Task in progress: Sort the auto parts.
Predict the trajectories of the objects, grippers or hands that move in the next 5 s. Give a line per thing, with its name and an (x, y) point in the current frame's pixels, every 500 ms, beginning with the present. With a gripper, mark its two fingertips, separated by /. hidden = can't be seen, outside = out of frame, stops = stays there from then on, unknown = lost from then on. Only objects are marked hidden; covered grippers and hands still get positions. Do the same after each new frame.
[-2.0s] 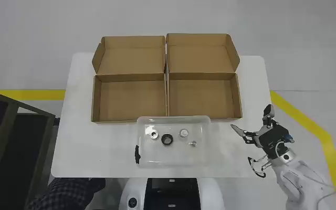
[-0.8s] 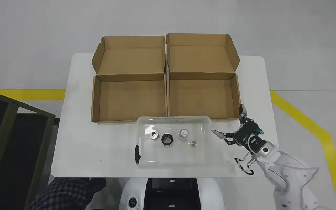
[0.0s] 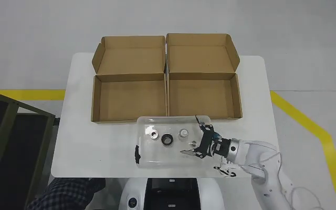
white plastic bottle: (183, 134) (183, 134) (183, 134) (183, 135) (185, 128) (192, 111) (200, 102) (203, 98) (206, 93) (186, 96) (186, 92)
robot's right gripper: (181, 155)/(192, 118) (176, 158)/(186, 123) (177, 144)/(182, 128) (178, 140)/(181, 130) (178, 136)/(181, 124) (189, 117)/(195, 104) (205, 104)/(211, 90) (212, 99)/(218, 82) (207, 104)/(213, 86) (181, 102)/(186, 89) (182, 94)/(188, 86)

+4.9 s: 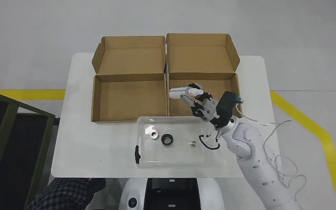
robot's right gripper: (182, 95)/(188, 87) (184, 90)/(191, 83) (181, 94)/(187, 88) (178, 95)/(184, 89) (175, 98)/(185, 89) (171, 102)/(192, 78) (171, 115)/(191, 80) (181, 143)/(195, 103) (190, 160)/(196, 121) (192, 158)/(195, 123) (195, 157)/(196, 125)

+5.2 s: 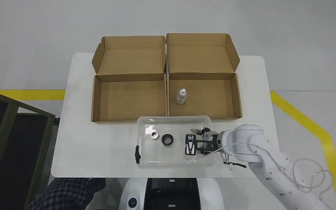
small metal part with yellowish cap: hidden hidden hidden hidden hidden (174, 113) (180, 94) (193, 76) (200, 66) (198, 67) (186, 79)
robot's right gripper: (193, 154)/(194, 130) (193, 152)/(193, 136) (193, 152)/(192, 140) (192, 146)/(192, 141) (183, 136)/(183, 131) (172, 118)/(173, 112) (177, 99)/(180, 93) (192, 79)/(196, 72) (197, 72)/(202, 64) (195, 74)/(200, 66) (184, 84)/(188, 77)

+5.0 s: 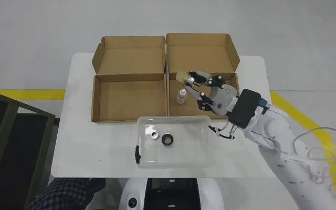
small metal part with yellowish cap: (186, 79) (187, 86) (192, 91) (197, 95) (196, 97) stops
robot's right gripper: (184, 84)/(188, 77) (185, 90)/(188, 85) (199, 93)/(201, 89) (195, 98)/(197, 95) (192, 99)/(194, 96) (192, 99)/(194, 96) (191, 101)/(194, 94) (190, 98)/(196, 85) (183, 121)/(188, 103) (174, 144)/(176, 123) (171, 156)/(171, 130)

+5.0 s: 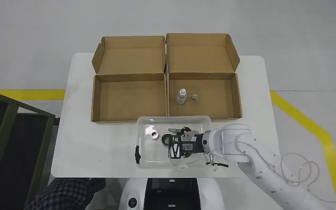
black cylindrical sleeve: (167, 140) (167, 140) (167, 140) (165, 138) (166, 127) (166, 115) (166, 104) (166, 92) (166, 89) (161, 95) (154, 98)
robot's right gripper: (171, 156)/(171, 130) (169, 151)/(168, 129) (165, 150)/(165, 131) (163, 147)/(162, 132) (163, 145)/(163, 129) (165, 131)/(166, 112) (161, 116)/(164, 94) (161, 103)/(165, 79) (162, 101)/(166, 77) (155, 110)/(158, 88) (150, 107)/(152, 90)

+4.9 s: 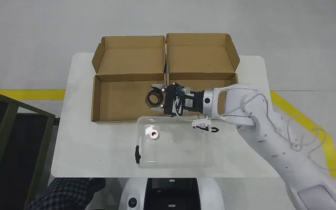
black cylindrical sleeve: (154, 98) (155, 98) (155, 99) (154, 102) (154, 103) stops
robot's right gripper: (150, 109)/(152, 90) (150, 106)/(153, 92) (150, 107)/(154, 93) (150, 108)/(154, 96) (150, 110)/(154, 98) (151, 111)/(154, 99) (152, 112)/(156, 98) (151, 110)/(155, 95) (148, 112)/(151, 92) (148, 141)/(148, 117) (150, 148)/(150, 125)

